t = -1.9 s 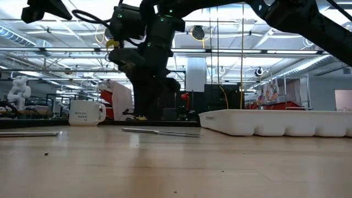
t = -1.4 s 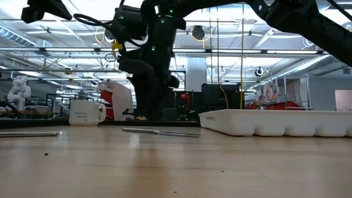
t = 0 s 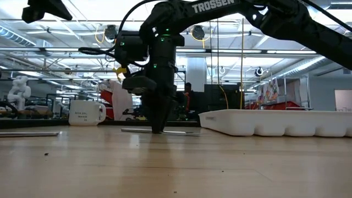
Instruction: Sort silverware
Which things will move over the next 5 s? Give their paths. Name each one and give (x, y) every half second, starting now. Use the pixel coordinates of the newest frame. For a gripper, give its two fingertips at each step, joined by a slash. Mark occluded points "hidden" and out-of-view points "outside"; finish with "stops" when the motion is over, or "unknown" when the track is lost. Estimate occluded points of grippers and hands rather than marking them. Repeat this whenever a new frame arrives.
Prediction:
silver table knife: (161, 132) (158, 106) (168, 78) (188, 74) (197, 78) (221, 83) (242, 95) (235, 101) hidden hidden hidden
robot's right gripper: (161, 134)/(161, 134) (157, 115)/(157, 115) (176, 78)/(176, 78) (194, 73)/(194, 73) (199, 78)/(199, 78) (227, 80)/(227, 80) (242, 86)/(242, 86) (233, 93)/(233, 93) (229, 109)/(229, 109) (234, 119)/(233, 119) (229, 120)/(220, 119)

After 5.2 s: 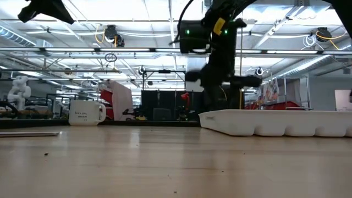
silver table knife: (20, 134) (20, 134) (20, 134) (20, 134) (19, 134) (19, 134) (38, 134) (48, 133) stops
robot's left gripper: (76, 24)/(76, 24) (73, 34)/(73, 33) (34, 75)/(29, 69) outside outside outside (41, 131)/(41, 131) (116, 104)/(116, 104) (15, 87)/(16, 85) outside outside
robot's right gripper: (227, 111)/(216, 110) (206, 59)/(202, 56) (210, 39)/(208, 39) (215, 46)/(213, 45) (215, 46)/(213, 46) (215, 46)/(213, 46) (215, 45)/(213, 46) (209, 43)/(208, 44) (199, 40)/(198, 43) (203, 57)/(201, 59) (203, 58)/(202, 60)

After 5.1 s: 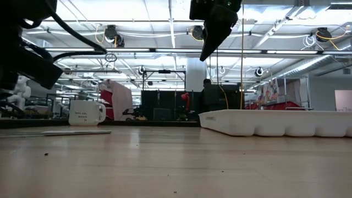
silver table knife: (48, 133) (52, 134) (77, 110) (143, 78) (194, 42) (211, 60) (220, 84) (233, 87) (225, 95) hidden hidden
robot's left gripper: outside outside (28, 122)/(28, 122) (121, 92)/(124, 91) (170, 63)/(171, 63) (186, 74)/(184, 76) (199, 85)/(196, 87) (220, 84)/(218, 86) (215, 91)/(213, 93) (216, 107)/(213, 109) (218, 114)/(215, 116)
robot's right gripper: (203, 58)/(202, 60) (204, 58)/(203, 61) (205, 57)/(205, 60) (218, 30)/(220, 33) (237, 24)/(239, 27) (259, 15)/(261, 18) (265, 9)/(267, 12) stops

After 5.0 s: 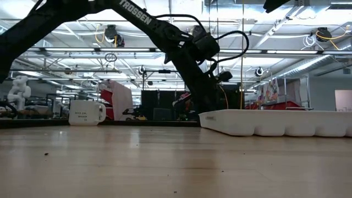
robot's left gripper: (218, 114)/(215, 116) (224, 111)/(216, 117) (216, 67)/(214, 72) (114, 32)/(118, 31) outside outside outside outside outside outside outside
robot's right gripper: (265, 9)/(267, 13) (265, 9)/(267, 13) (265, 9)/(267, 13) (263, 8)/(266, 12) (259, 8)/(262, 12) (229, 2)/(228, 14) (306, 19)/(274, 46) outside outside/(81, 22) outside outside

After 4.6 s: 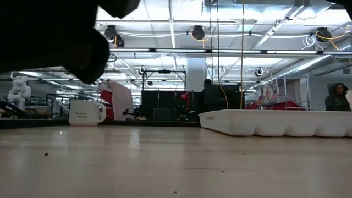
silver spoon: hidden hidden hidden hidden (137, 148) (185, 137) (214, 131) (211, 135) (211, 135) (204, 129) (182, 100)
robot's left gripper: outside outside outside outside (3, 21)/(6, 13) (10, 22)/(13, 15) (17, 24)/(20, 18) (19, 25)/(21, 19) (19, 26)/(22, 21) (26, 27)/(28, 23) (26, 27)/(29, 23)
robot's right gripper: outside outside outside outside outside (166, 172)/(166, 172) (189, 105)/(189, 105) (214, 89)/(211, 90) (235, 148)/(217, 144) (223, 147)/(222, 147) (178, 103)/(178, 103)

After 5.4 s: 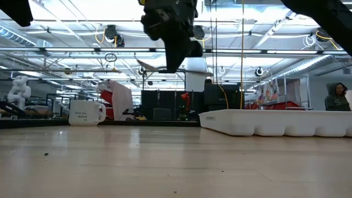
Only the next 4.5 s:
silver spoon: (173, 69) (211, 42) (252, 53) (259, 92) hidden hidden hidden hidden hidden hidden
robot's left gripper: (26, 27)/(28, 23) (26, 27)/(28, 23) (29, 26)/(32, 22) (31, 27)/(33, 23) (32, 27)/(35, 23) (32, 27)/(34, 23) outside outside outside outside
robot's right gripper: (173, 72)/(173, 72) (205, 44)/(205, 44) (255, 50)/(255, 50) (257, 91)/(257, 91) (267, 114)/(268, 114) (264, 117)/(267, 118) (255, 101)/(264, 106) (233, 34)/(239, 41) (231, 24)/(236, 31) (231, 25)/(236, 32)

